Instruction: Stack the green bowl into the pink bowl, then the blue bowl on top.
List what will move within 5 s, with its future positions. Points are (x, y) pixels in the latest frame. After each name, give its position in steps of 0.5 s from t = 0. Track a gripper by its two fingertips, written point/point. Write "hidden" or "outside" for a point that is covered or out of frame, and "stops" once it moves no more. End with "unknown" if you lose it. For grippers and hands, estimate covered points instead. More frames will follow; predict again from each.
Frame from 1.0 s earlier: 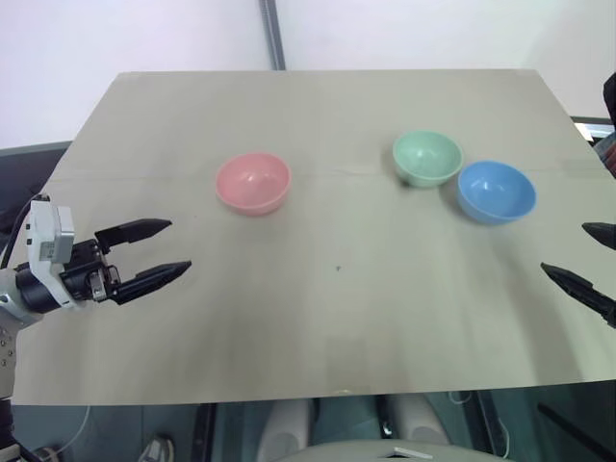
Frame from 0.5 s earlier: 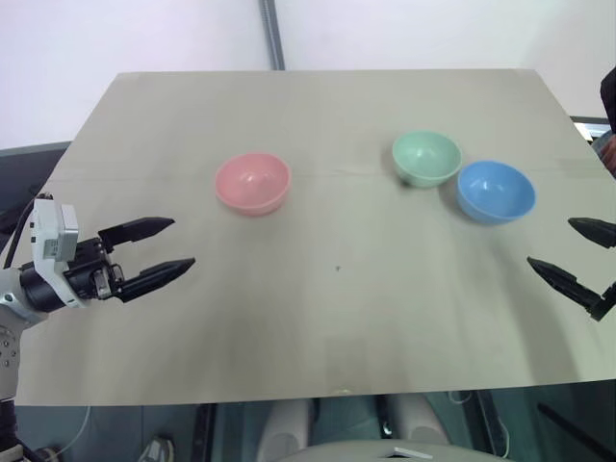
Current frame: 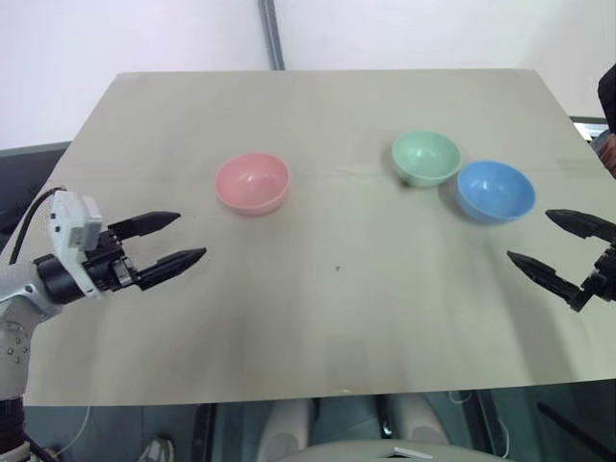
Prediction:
pink bowl: (253, 184) (253, 184) (253, 184) (261, 188) (299, 208) (335, 234) (334, 241) (334, 247) stops
green bowl: (426, 159) (426, 159) (426, 159) (426, 159) (426, 159) (426, 159) (426, 159) (426, 159) (426, 159) (422, 156) (424, 146)
left gripper: (181, 215)/(207, 249) (194, 188)/(224, 231) (232, 185)/(246, 227) (250, 200)/(259, 222) (280, 230)/(286, 245) (309, 264)/(309, 270) (302, 226)/(303, 250) (295, 185)/(297, 226) (285, 205)/(312, 255) (269, 197)/(301, 239) (268, 203)/(300, 243)
right gripper: (545, 212)/(506, 252) (438, 211)/(416, 261) (414, 219)/(396, 270) (421, 225)/(401, 274) (433, 225)/(409, 273) (443, 225)/(415, 271) (446, 209)/(417, 252) (451, 192)/(420, 230) (440, 172)/(419, 191) (423, 171)/(405, 191) (411, 167)/(401, 178)

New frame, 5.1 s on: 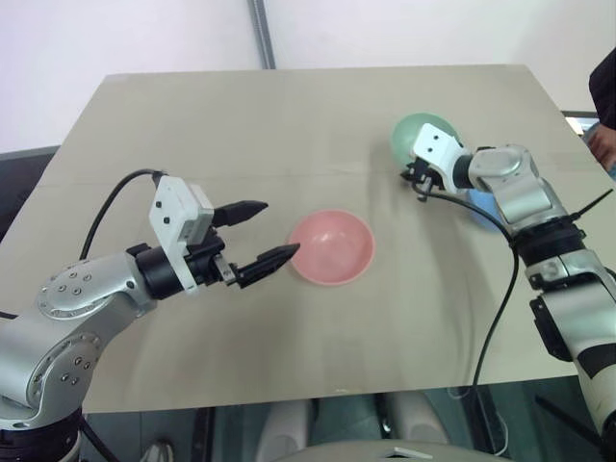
green bowl: (424, 143) (374, 168) (330, 212) (331, 227) (332, 242) stops
blue bowl: (504, 199) (507, 199) (509, 198) (508, 198) (505, 198) (511, 198) (462, 204) (373, 214) (338, 240) stops
left gripper: (269, 205)/(300, 244) (237, 207)/(256, 252) (214, 240)/(211, 301) (228, 227)/(226, 290) (267, 207)/(268, 269) (274, 204)/(276, 265) (253, 215)/(255, 276) (219, 232)/(221, 294) (211, 230)/(216, 290) (224, 210)/(247, 254) (217, 222)/(249, 256)
right gripper: (409, 167)/(400, 174) (370, 202)/(361, 217) (332, 248)/(329, 262) (383, 235)/(374, 253) (467, 204)/(444, 227) (488, 208)/(470, 220) (440, 226)/(430, 235) (366, 247)/(359, 261) (347, 235)/(347, 263) (419, 181)/(402, 211) (477, 230)/(444, 264)

